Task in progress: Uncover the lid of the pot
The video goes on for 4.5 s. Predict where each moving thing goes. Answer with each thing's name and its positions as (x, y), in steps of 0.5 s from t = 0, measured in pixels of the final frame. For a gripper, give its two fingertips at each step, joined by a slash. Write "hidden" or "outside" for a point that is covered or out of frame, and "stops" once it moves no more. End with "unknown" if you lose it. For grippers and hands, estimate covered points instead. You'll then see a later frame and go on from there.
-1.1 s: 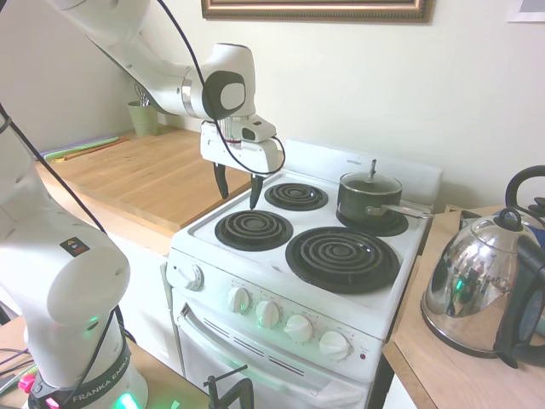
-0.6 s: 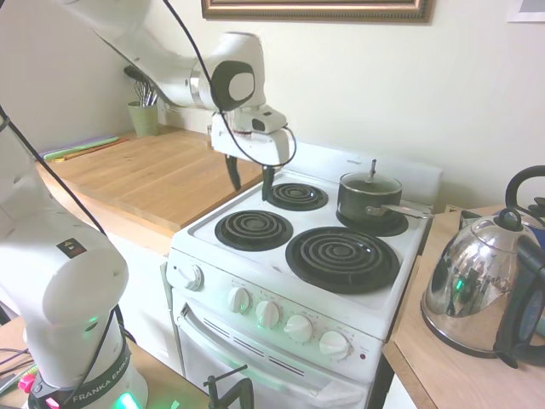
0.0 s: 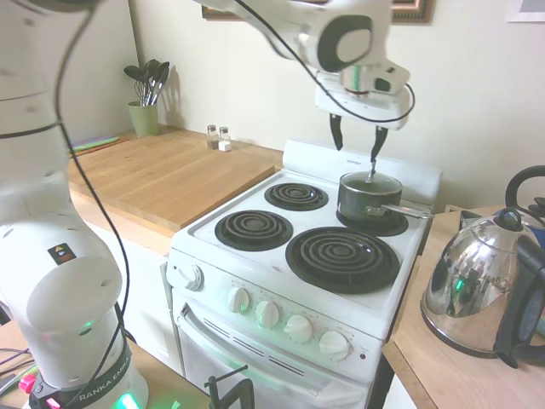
glass pot lid: (371, 181) (371, 181) (371, 181) (374, 181) (378, 175) (336, 162) (264, 147) (223, 153) (220, 164) (227, 171)
robot gripper: (339, 150)/(372, 161) (352, 161)/(384, 171) (364, 169)/(386, 176) (371, 173)/(380, 176) (373, 166)/(379, 168) (331, 154)/(337, 154) (260, 140)/(265, 140) (219, 145)/(224, 146) (216, 158)/(221, 159) (222, 166)/(228, 167)

